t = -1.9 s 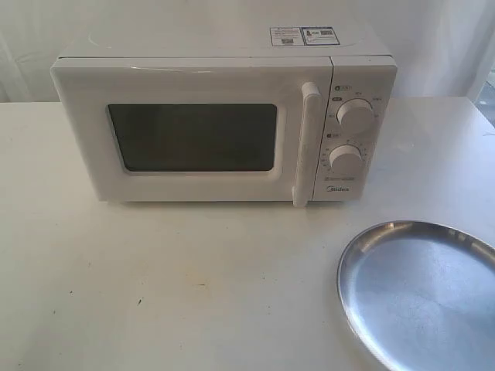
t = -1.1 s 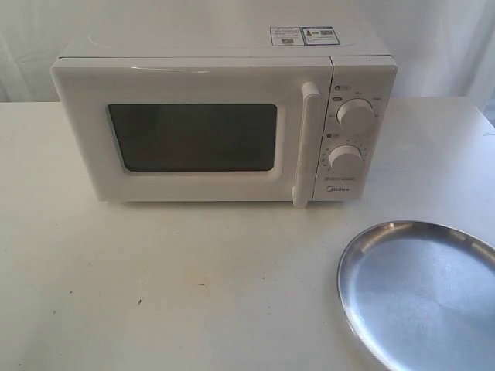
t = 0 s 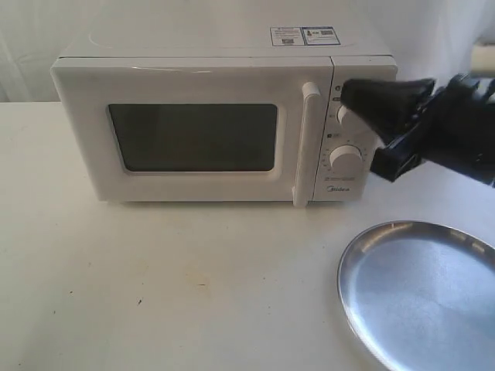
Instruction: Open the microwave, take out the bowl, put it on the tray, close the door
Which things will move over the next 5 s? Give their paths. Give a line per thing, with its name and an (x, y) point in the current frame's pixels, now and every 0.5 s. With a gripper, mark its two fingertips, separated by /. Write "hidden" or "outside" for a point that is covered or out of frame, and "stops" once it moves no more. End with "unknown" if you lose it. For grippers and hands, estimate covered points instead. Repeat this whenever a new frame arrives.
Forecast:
robot's right gripper: (319, 100)/(319, 100) (305, 153)/(305, 153) (263, 176)/(273, 152) (262, 171)/(271, 151) (269, 159)/(275, 150) (265, 167)/(269, 158) (260, 171)/(263, 163) (229, 233)/(229, 233) (273, 201)/(273, 201) (289, 191)/(291, 185) (277, 176)/(293, 149)

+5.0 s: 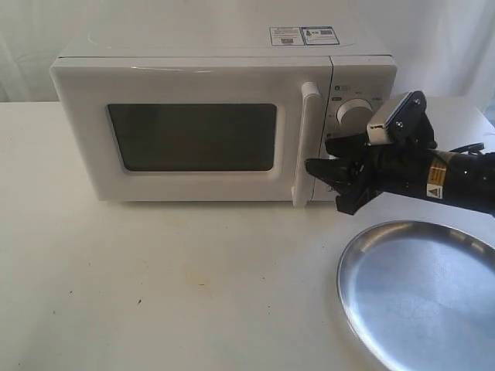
robot's right gripper: (277, 176)/(293, 149) (261, 178)/(266, 168) (262, 184)/(265, 174) (256, 190)/(260, 180) (264, 189)/(266, 178) (272, 189)/(272, 189) (311, 178)/(311, 178) (276, 181)/(285, 151) (265, 179)/(271, 154) (258, 175)/(265, 152) (258, 176)/(265, 158)

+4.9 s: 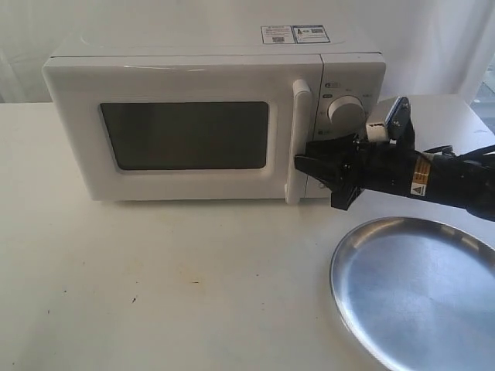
white microwave door: (186, 129) (184, 129) (185, 129) (189, 130) (190, 130) (196, 130) stops
robot's right gripper: (258, 173)/(266, 154) (248, 176)/(252, 165) (216, 216)/(216, 216) (247, 226)/(247, 226) (325, 271)/(325, 271) (324, 262)/(324, 262) (319, 179)/(322, 174) (269, 186)/(291, 158) (261, 173)/(280, 151) (259, 173)/(270, 160) (260, 180)/(269, 166)

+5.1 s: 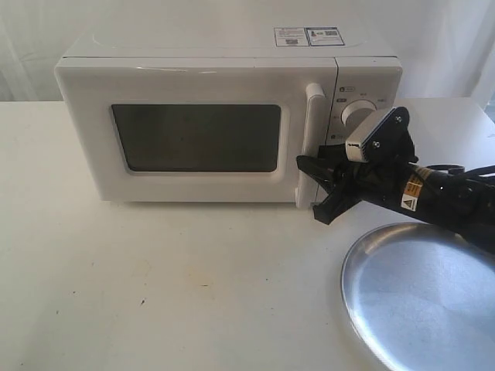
white microwave door: (198, 131) (194, 142) (189, 151) (184, 159) (184, 159) (184, 159) (176, 167) (166, 178) (166, 178) (163, 179) (171, 173)
robot's right gripper: (260, 181)/(268, 168) (255, 213)/(259, 198) (245, 267)/(244, 250) (298, 239)/(298, 238) (380, 127)/(380, 127) (311, 148)/(311, 148) (282, 222)/(282, 222) (281, 270)/(281, 270) (313, 169)/(313, 169) (269, 227)/(269, 227) (329, 191)/(329, 191)

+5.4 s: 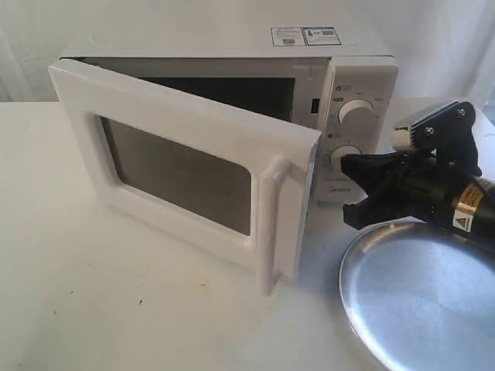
white microwave door: (177, 168) (141, 194) (133, 198) stops
cream bowl: hidden (206, 131) (206, 131) (206, 131) (206, 131) (217, 124) (243, 126) (319, 189) (428, 264) (427, 279) (421, 281)
robot's right gripper: (318, 169)/(318, 169) (184, 235)/(184, 234) (173, 160)/(173, 160) (178, 192)/(188, 148) (170, 193)/(176, 147) (161, 172)/(166, 137) (162, 160)/(163, 158) (245, 252)/(247, 249) (381, 297)/(384, 294) (373, 305)/(404, 279) (305, 276)/(305, 276)

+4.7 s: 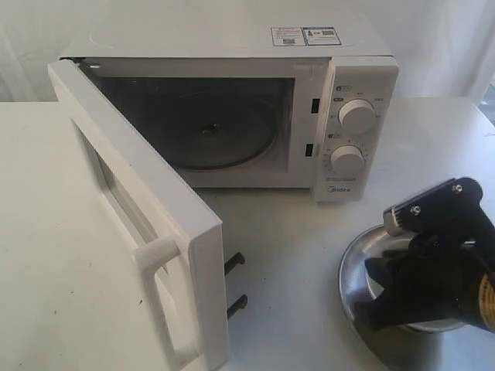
white microwave door: (131, 199) (131, 199) (142, 193) (184, 156) (195, 131) (195, 131) (197, 131) (202, 131) (205, 131) (200, 131) (199, 131)
cream bowl: (419, 283) (422, 280) (422, 280) (422, 280) (422, 280) (422, 280) (423, 280) (428, 282) (431, 282) (427, 281) (425, 281)
robot's right gripper: (355, 283)/(369, 270) (257, 234)/(257, 233) (67, 306)/(67, 305) (294, 72)/(294, 72) (207, 114)/(207, 114) (293, 304)/(293, 304) (305, 351)/(305, 351) (273, 355)/(273, 355) (236, 369)/(236, 369) outside (282, 262)/(282, 262)

